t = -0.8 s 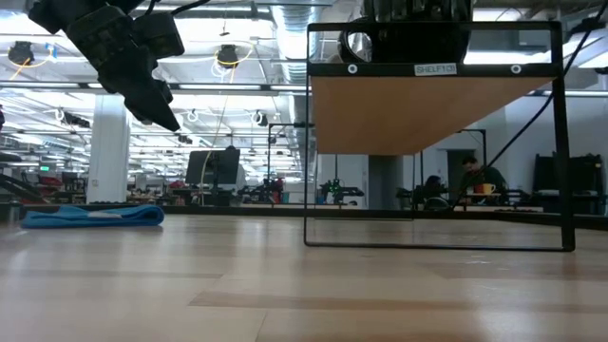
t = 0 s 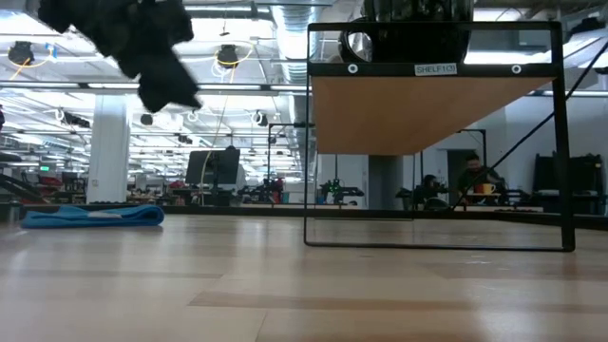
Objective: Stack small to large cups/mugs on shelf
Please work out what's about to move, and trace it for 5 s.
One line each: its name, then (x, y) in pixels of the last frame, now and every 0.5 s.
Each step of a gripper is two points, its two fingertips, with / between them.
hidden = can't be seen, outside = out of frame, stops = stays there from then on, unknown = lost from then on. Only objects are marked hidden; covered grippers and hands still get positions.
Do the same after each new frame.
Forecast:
robot's left gripper: (196, 110)/(192, 97) (245, 30)/(243, 9) outside (202, 25)/(201, 11) (193, 59)/(191, 46) (191, 73)/(188, 61) (188, 89)/(185, 77) (185, 93)/(181, 80) (183, 92)/(180, 79) (183, 94)/(181, 81) (182, 114)/(182, 104)
robot's right gripper: outside outside outside outside outside/(515, 4) (502, 38)/(499, 47) (484, 59)/(482, 68) (479, 62)/(476, 71) (477, 62)/(475, 71) (466, 85)/(466, 92) (462, 105)/(464, 111)

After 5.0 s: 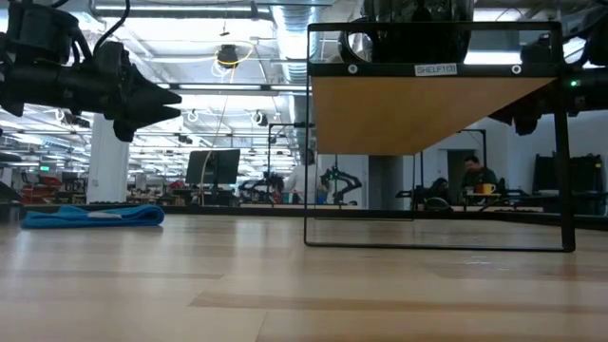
robot's left gripper: (182, 114)/(182, 104) (172, 110)/(172, 98) stops

